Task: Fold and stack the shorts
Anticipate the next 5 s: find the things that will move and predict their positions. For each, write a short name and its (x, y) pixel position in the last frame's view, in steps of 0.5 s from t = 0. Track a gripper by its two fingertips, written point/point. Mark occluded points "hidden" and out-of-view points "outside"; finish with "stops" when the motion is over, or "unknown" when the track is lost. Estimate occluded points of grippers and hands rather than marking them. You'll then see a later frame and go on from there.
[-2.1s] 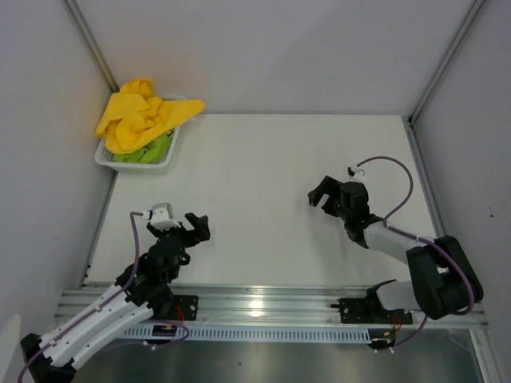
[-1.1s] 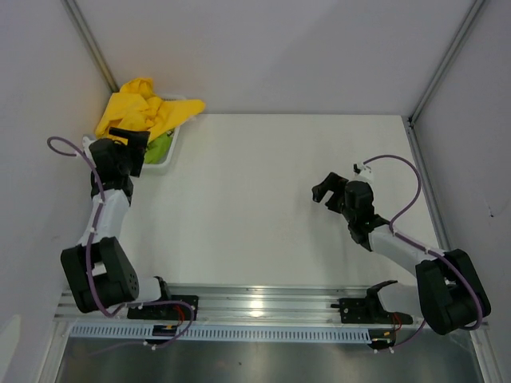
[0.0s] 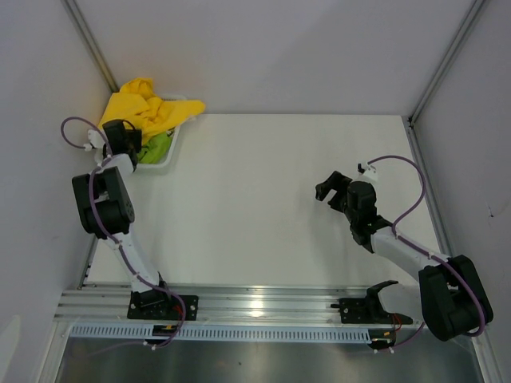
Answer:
yellow shorts: (144, 114) (149, 108) (208, 111) (230, 142) (242, 148) (291, 199) (291, 202) (291, 206) (291, 206) (284, 203) (291, 210)
robot's left gripper: (139, 137)/(139, 131) (148, 105)/(148, 105) (205, 40)/(205, 40) (202, 73)/(202, 73) (236, 92)/(236, 92) (269, 218)/(289, 222) (231, 199)/(253, 197) (254, 214)/(275, 219) (277, 235)/(283, 240) (258, 235)/(274, 252) (236, 199)/(257, 201)
robot's right gripper: (318, 186)/(340, 195) (319, 186)/(340, 195) (320, 186)/(341, 195) (323, 185)/(344, 195) (324, 185)/(345, 195) (329, 185)/(351, 195) (314, 189)/(334, 197) (311, 187)/(328, 196) (306, 182)/(320, 189) (300, 163)/(300, 163) (307, 182)/(307, 182)

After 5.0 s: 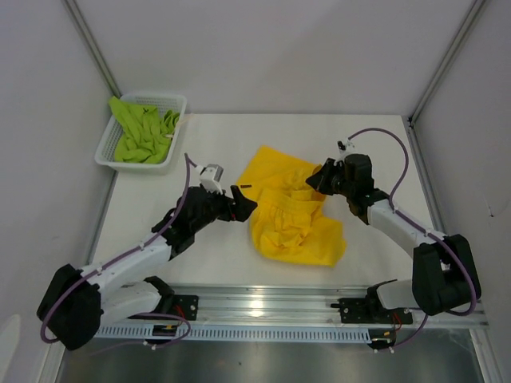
yellow shorts: (291, 210) (292, 213) (292, 213) (290, 214) (287, 216) (286, 217) (286, 218) (286, 218) (286, 217) (292, 206) (299, 197)
robot's left gripper: (234, 200)/(255, 203) (254, 196)/(272, 199) (258, 200)/(270, 201) (264, 197)/(264, 197) (262, 187)/(262, 187) (261, 195)/(261, 195) (261, 197)/(261, 197) (264, 201)/(264, 201) (259, 198)/(267, 201) (241, 183)/(262, 193) (274, 182)/(290, 197)
robot's right gripper: (307, 180)/(307, 180) (312, 185)/(314, 185) (312, 184)/(316, 185) (308, 180)/(325, 185) (274, 180)/(293, 181) (256, 185)/(276, 187) (259, 186)/(273, 190) (258, 187)/(271, 192) (263, 190)/(263, 190) (287, 164)/(287, 164) (309, 127)/(309, 127)

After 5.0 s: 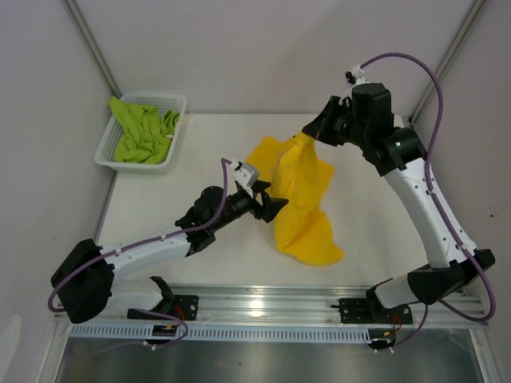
yellow shorts: (299, 197) (307, 195) (307, 190) (273, 153) (307, 194) (308, 198) (306, 201) (306, 201) (302, 188) (296, 171) (294, 207)
robot's left gripper: (271, 184)/(287, 199) (280, 172)/(292, 183) (285, 163)/(285, 163) (264, 132)/(267, 134) (244, 194)/(266, 204) (249, 212)/(264, 220) (248, 217)/(259, 217) (258, 208)/(266, 207) (261, 206)/(261, 205) (227, 150)/(227, 150) (149, 166)/(149, 166)
robot's right gripper: (306, 129)/(306, 129) (313, 123)/(313, 123) (317, 113)/(317, 113) (347, 85)/(347, 85) (363, 125)/(363, 125) (366, 139)/(366, 139) (361, 157)/(361, 157) (361, 161)/(361, 161) (361, 161)/(361, 161) (386, 140)/(386, 140) (427, 148)/(427, 148)

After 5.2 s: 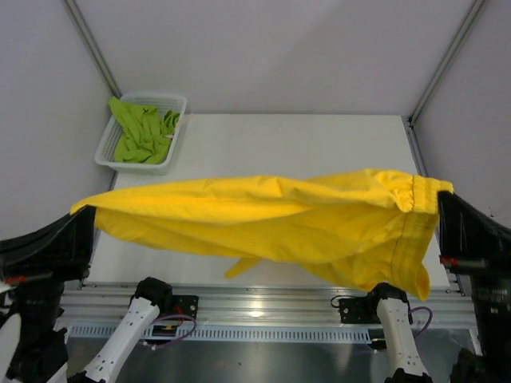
yellow shorts: (293, 223) (288, 244) (304, 246) (294, 189) (292, 176) (292, 176) (292, 176) (294, 176) (294, 176) (292, 176) (288, 178)
robot's left gripper: (91, 197)/(91, 197) (172, 138)/(172, 138) (211, 193)/(211, 193) (190, 134)/(208, 121) (213, 157)/(235, 152) (235, 192)/(256, 191) (245, 217)/(264, 217) (255, 226)/(273, 225) (266, 229)/(272, 228) (258, 220)/(258, 220) (225, 212)/(225, 212)
robot's right gripper: (450, 185)/(450, 185) (392, 150)/(392, 150) (357, 178)/(357, 178) (343, 92)/(356, 110) (361, 155)/(372, 168) (369, 172)/(376, 182) (367, 175)/(368, 176) stops

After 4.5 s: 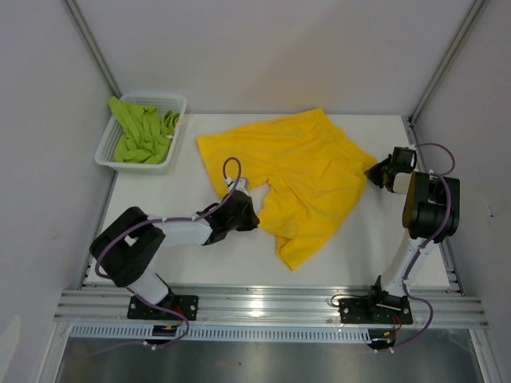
yellow shorts: (292, 176) (288, 178) (284, 180) (284, 180) (284, 180) (285, 181) (286, 182) (281, 189) (279, 189) (280, 189) (289, 200)
robot's left gripper: (258, 220)/(258, 220) (225, 212)/(225, 212) (211, 213)/(234, 212) (266, 243)/(286, 258) (287, 248)/(302, 265) (291, 259)/(301, 273) (295, 264)/(295, 264) (302, 268)/(302, 268) (292, 266)/(292, 266) (291, 267)/(291, 267) (300, 281)/(300, 281)
robot's right gripper: (367, 173)/(367, 173) (367, 173)/(367, 173) (365, 173)/(365, 173) (365, 173)/(365, 173) (365, 173)/(365, 173) (365, 173)/(365, 173) (369, 176)/(369, 176) (367, 178)/(372, 183) (367, 181)/(373, 188) (368, 180)/(368, 181) (382, 186)/(382, 186)

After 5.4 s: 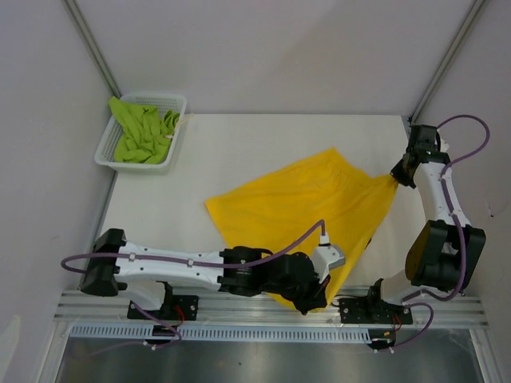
yellow shorts: (307, 226) (302, 215) (300, 206) (289, 194) (285, 188) (321, 194) (330, 198) (325, 192) (320, 191) (316, 198) (313, 204)
robot's left gripper: (326, 303)/(326, 303) (272, 221)/(272, 221) (245, 214)/(245, 214) (236, 198)/(236, 198) (244, 202)/(244, 202) (288, 243)/(288, 243) (269, 186)/(269, 186) (271, 168)/(271, 168) (253, 171)/(253, 171) (246, 194)/(246, 194) (255, 188)/(255, 188)
robot's right gripper: (400, 181)/(400, 181) (398, 155)/(398, 155) (369, 139)/(369, 139) (356, 124)/(356, 124) (358, 122)/(358, 122) (404, 143)/(404, 143) (407, 134)/(407, 134) (398, 140)/(398, 140) (402, 143)/(402, 143) (401, 168)/(401, 168) (395, 185)/(395, 185)

